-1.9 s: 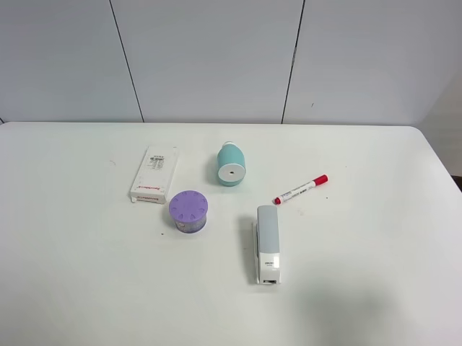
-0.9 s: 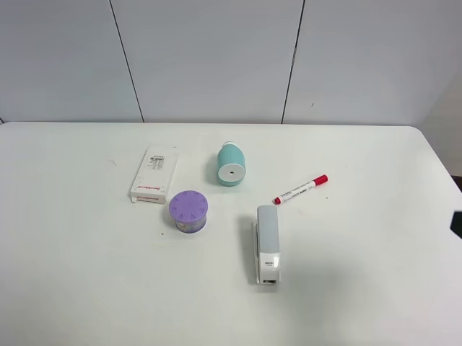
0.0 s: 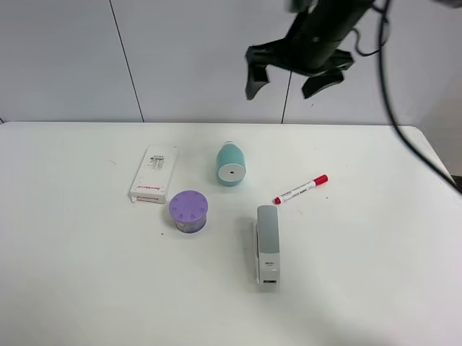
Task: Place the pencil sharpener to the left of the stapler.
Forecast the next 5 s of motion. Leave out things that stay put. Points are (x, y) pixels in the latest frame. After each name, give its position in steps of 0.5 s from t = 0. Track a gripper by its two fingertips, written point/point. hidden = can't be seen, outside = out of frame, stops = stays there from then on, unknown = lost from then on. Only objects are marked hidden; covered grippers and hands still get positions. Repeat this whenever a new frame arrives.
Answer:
teal pencil sharpener: (231, 164) (231, 164) (231, 164) (231, 164) (231, 164) (231, 164) (231, 164) (231, 164) (226, 156) (204, 138) (189, 147)
black robot gripper: (249, 99)/(305, 97) (223, 142)/(274, 136) (209, 165)/(256, 158) (204, 173)/(249, 167) (205, 174)/(249, 169) (205, 176)/(249, 171) (207, 177)/(248, 172) (211, 175)/(246, 171) (209, 167)/(242, 164) (182, 149)/(223, 146) (164, 161)/(209, 155)

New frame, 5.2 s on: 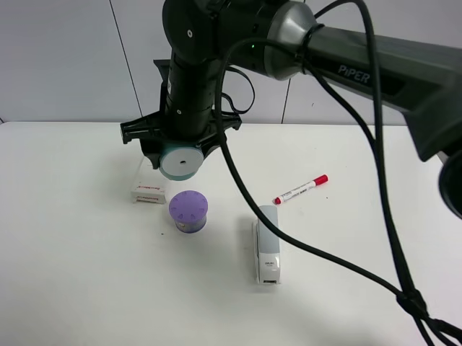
teal pencil sharpener: (183, 152) (206, 201) (217, 231) (217, 243) (212, 243) (214, 245) (220, 247) (220, 241) (220, 245) stops
black robot gripper: (156, 168)/(202, 160) (179, 215)/(228, 207) (194, 247)/(239, 233) (201, 264)/(239, 240) (200, 265)/(233, 238) (202, 269)/(233, 241) (208, 271)/(239, 242) (208, 264)/(239, 238) (209, 267)/(240, 240) (206, 269)/(244, 237) (203, 271)/(248, 234)

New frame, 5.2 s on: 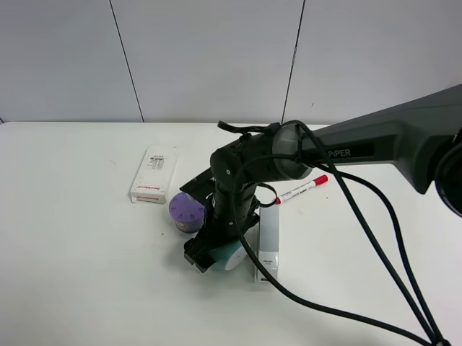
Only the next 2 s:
black robot gripper: (202, 272)/(250, 232) (152, 192)/(207, 154) (214, 55)/(283, 32) (354, 12)/(427, 3) outside

